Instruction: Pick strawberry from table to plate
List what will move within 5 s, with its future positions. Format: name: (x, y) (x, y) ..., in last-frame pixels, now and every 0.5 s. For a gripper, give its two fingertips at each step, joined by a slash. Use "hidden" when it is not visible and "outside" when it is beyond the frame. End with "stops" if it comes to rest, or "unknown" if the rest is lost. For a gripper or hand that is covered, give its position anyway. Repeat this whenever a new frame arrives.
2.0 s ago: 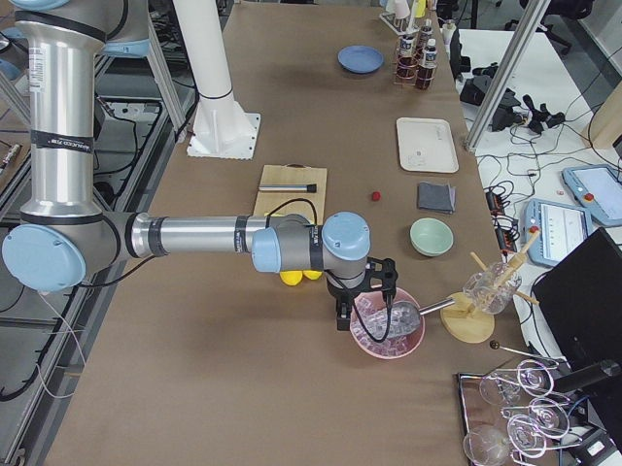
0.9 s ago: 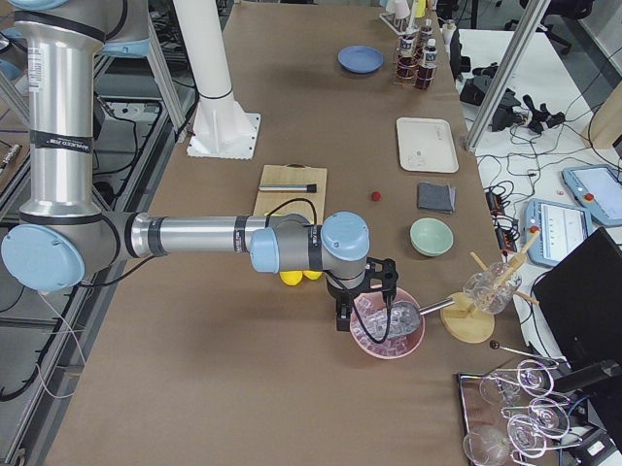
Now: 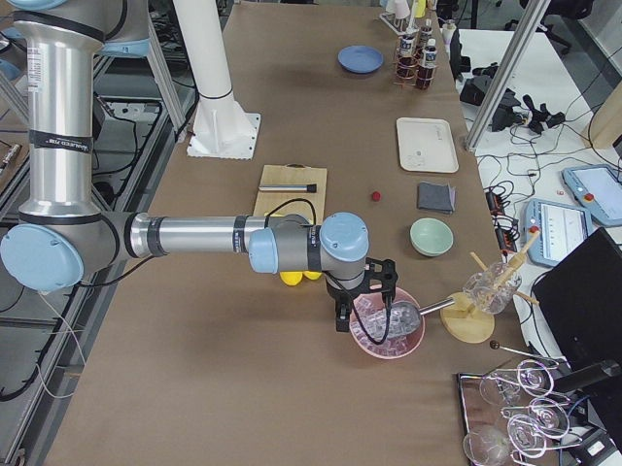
robot's left gripper: outside/(355, 1) outside/(354, 1) outside/(354, 1) outside/(354, 1) outside/(354, 1) outside/(355, 0) outside outside/(363, 4) outside/(365, 7) (375, 10)/(368, 19) (371, 32)/(366, 40)
robot's right gripper: (346, 289)/(344, 324) (346, 290)/(344, 325) (345, 290)/(344, 325) (345, 290)/(343, 325) (345, 290)/(343, 324) (346, 285)/(345, 320) (346, 287)/(343, 322) (350, 282)/(348, 317) (355, 266)/(355, 300) (371, 236)/(374, 267) (375, 218)/(379, 247)

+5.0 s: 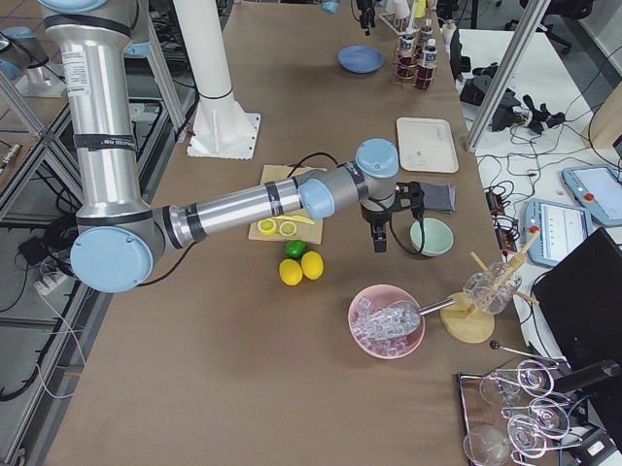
blue plate: (361, 59) (361, 59) (361, 60) (361, 60) (361, 60) (361, 60) (362, 59) (359, 67) (352, 84) (341, 110) (332, 126)
robot's left gripper: (372, 31)/(367, 39) (367, 42)/(363, 49) (364, 46)/(363, 52) (363, 49)/(363, 51) (364, 50)/(364, 51) (363, 52)/(363, 52) (363, 50)/(363, 50) (363, 49)/(363, 49) (352, 71)/(352, 71) (340, 100)/(340, 100) (329, 114)/(329, 114)
robot's right gripper: (375, 219)/(379, 248) (375, 214)/(377, 241) (376, 214)/(378, 242) (376, 214)/(378, 242) (377, 217)/(379, 245) (377, 218)/(379, 245) (377, 217)/(379, 245) (378, 215)/(380, 242) (380, 210)/(382, 237) stops

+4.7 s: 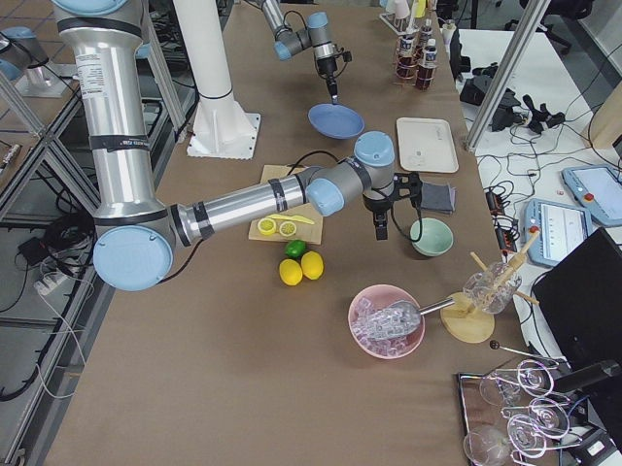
blue plate: (336, 121) (330, 129) (326, 134) stops
red strawberry: hidden hidden hidden (375, 196) hidden hidden hidden hidden hidden (377, 162) (351, 139)
robot's left gripper: (335, 107)/(335, 107) (328, 115)/(328, 115) (327, 114)/(328, 116) (342, 93)/(345, 96) (356, 68)/(355, 75) (363, 51)/(359, 60) (365, 48)/(362, 57) (364, 47)/(362, 56) (364, 48)/(362, 57) (365, 46)/(363, 55) (368, 36)/(366, 45)
robot's right gripper: (380, 210)/(382, 237) (378, 207)/(382, 234) (375, 196)/(380, 222) (378, 175)/(382, 198) (375, 175)/(378, 196) (376, 185)/(379, 204) (374, 186)/(378, 205) (375, 191)/(377, 200) (383, 184)/(384, 190) (379, 163)/(380, 170) (351, 134)/(352, 141)

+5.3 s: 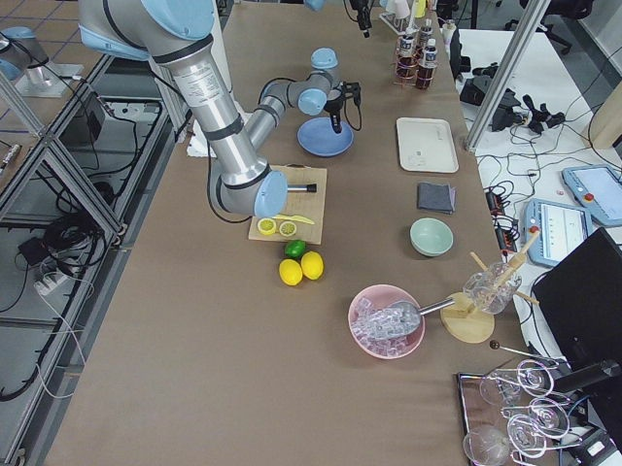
red strawberry: (337, 127) (324, 130) (324, 133) (325, 134) (326, 135) (326, 136) hidden hidden (327, 136) stops
robot's left gripper: (369, 30)/(367, 39) (372, 24)/(368, 34) (372, 24)/(369, 34) (373, 25)/(369, 35) (373, 25)/(370, 35) (373, 25)/(370, 35) (375, 18)/(371, 28) (374, 6)/(370, 16) outside outside outside/(357, 0)
robot's right gripper: (338, 127)/(338, 133) (324, 131)/(325, 137) (323, 133)/(324, 138) (325, 134)/(326, 139) (326, 132)/(327, 141) (328, 118)/(329, 134) (336, 123)/(336, 138) (362, 176)/(368, 194) (362, 249)/(369, 275) (347, 295)/(351, 329) (344, 301)/(345, 337)

